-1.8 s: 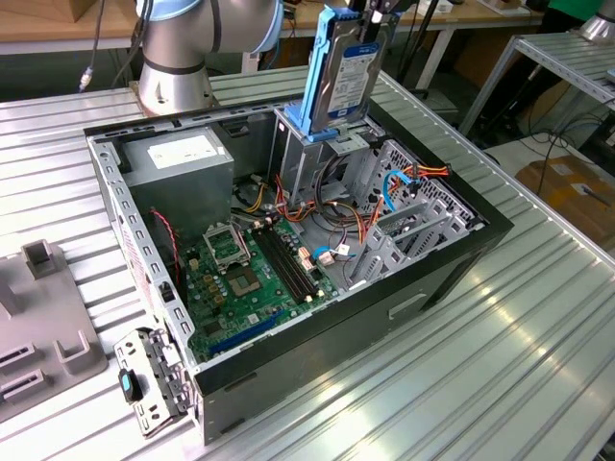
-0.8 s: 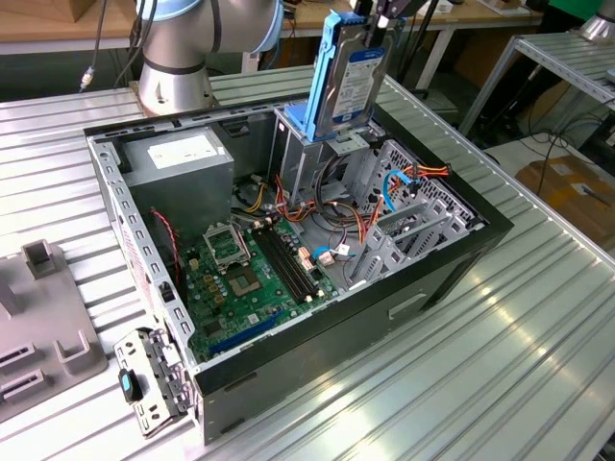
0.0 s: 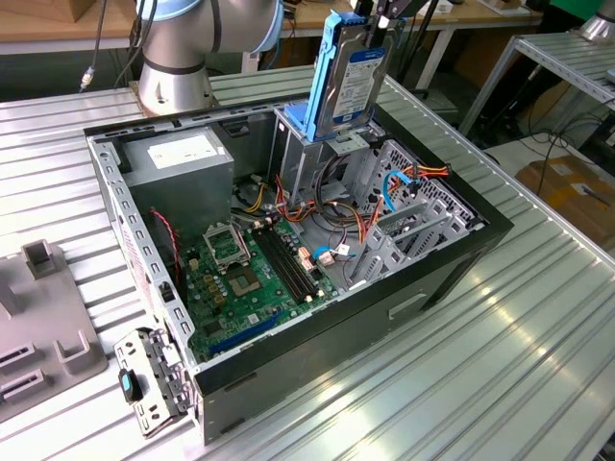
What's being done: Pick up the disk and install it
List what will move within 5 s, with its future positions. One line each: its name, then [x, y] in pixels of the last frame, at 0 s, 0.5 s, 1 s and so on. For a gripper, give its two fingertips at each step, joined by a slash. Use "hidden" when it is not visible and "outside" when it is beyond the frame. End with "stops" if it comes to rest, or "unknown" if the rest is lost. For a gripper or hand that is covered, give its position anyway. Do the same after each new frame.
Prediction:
hard disk in blue caddy: [352, 75] [354, 77] [357, 80] [361, 84] [365, 87] [368, 90] [368, 90] [370, 92] [373, 94] [378, 99] [383, 104]
gripper: [358, 34]/[372, 45] [358, 35]/[372, 45] [361, 37]/[375, 48] [366, 41]/[380, 52] [371, 45]/[386, 57] [375, 48]/[390, 59] [375, 48]/[390, 60] [375, 49]/[391, 60] [379, 51]/[394, 63] [384, 55]/[399, 67] [391, 61]/[406, 73]

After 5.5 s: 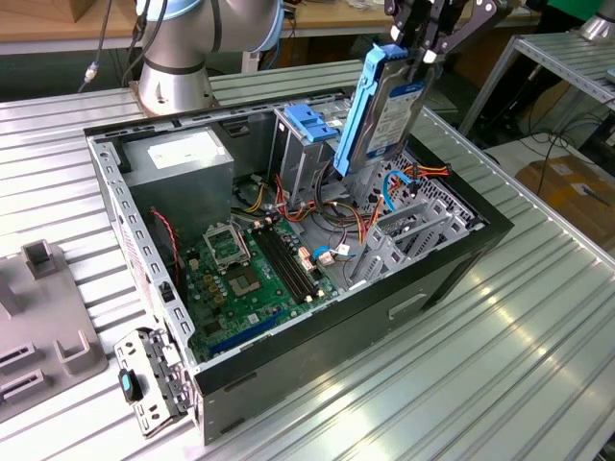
hard disk in blue caddy: [388, 109] [392, 113] [392, 113] [393, 114] [394, 115] [397, 117] [400, 119] [402, 121] [405, 123] [408, 125] [410, 127]
gripper: [396, 65]/[413, 78] [402, 70]/[418, 82] [402, 70]/[419, 83] [402, 70]/[419, 83] [404, 71]/[420, 84] [407, 74]/[424, 87] [409, 76]/[426, 89] [410, 74]/[427, 87] [412, 73]/[429, 86] [416, 76]/[434, 89] [422, 81]/[440, 94]

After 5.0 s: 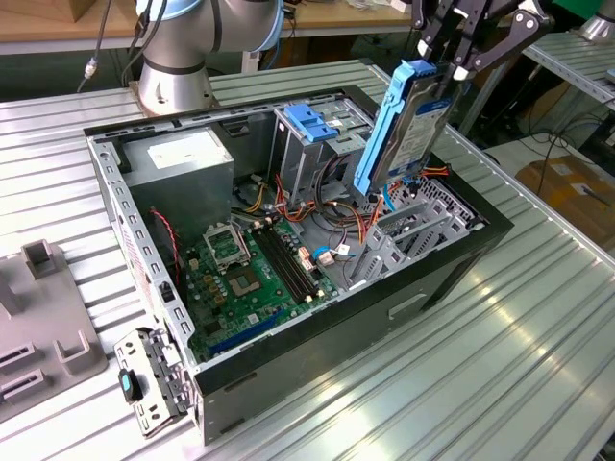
hard disk in blue caddy: [410, 127] [414, 130] [418, 134] [423, 138] [428, 142] [433, 147] [438, 151] [441, 154] stops
gripper: [422, 81]/[440, 94] [429, 86]/[447, 100] [433, 89]/[451, 103] [437, 92]/[455, 106] [443, 96]/[462, 110] [450, 96]/[469, 110] [456, 103]/[475, 117] [456, 110]/[475, 124] stops

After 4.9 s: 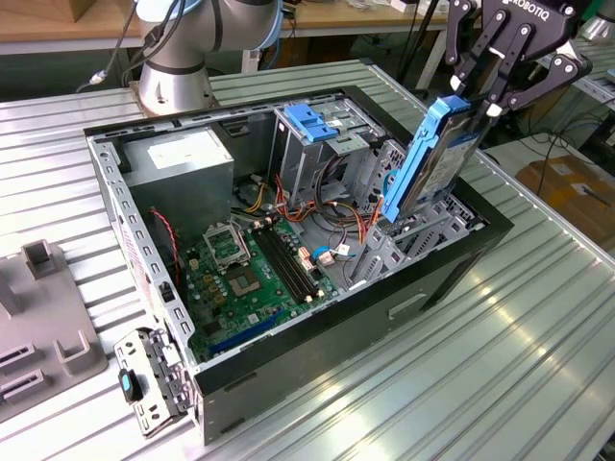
hard disk in blue caddy: [439, 158] [439, 159] [438, 161] [438, 163] [437, 164] [437, 168] [436, 171] [435, 172] [435, 173] [433, 177] [430, 183]
gripper: [454, 114]/[473, 128] [454, 116]/[472, 130] [454, 117]/[472, 131] [454, 117]/[472, 131] [452, 120]/[470, 134] [451, 125]/[468, 139] [452, 129]/[469, 143] [451, 130]/[469, 144] [451, 130]/[468, 145] [449, 134]/[466, 148] [445, 141]/[461, 156]

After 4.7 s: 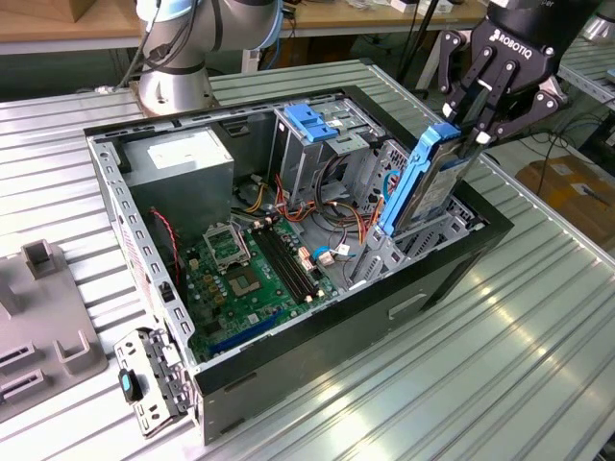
hard disk in blue caddy: [431, 181] [429, 185] [426, 192] [421, 200] [415, 211] [408, 223] [401, 236] [396, 246] stops
gripper: [448, 136]/[465, 150] [443, 144]/[460, 158] [439, 151]/[455, 165] [433, 161]/[449, 175] [429, 169]/[444, 183] [423, 179]/[437, 193] [422, 181]/[436, 194] [420, 179]/[439, 196] [420, 179]/[439, 197] [415, 187]/[433, 204] [412, 192]/[430, 210]

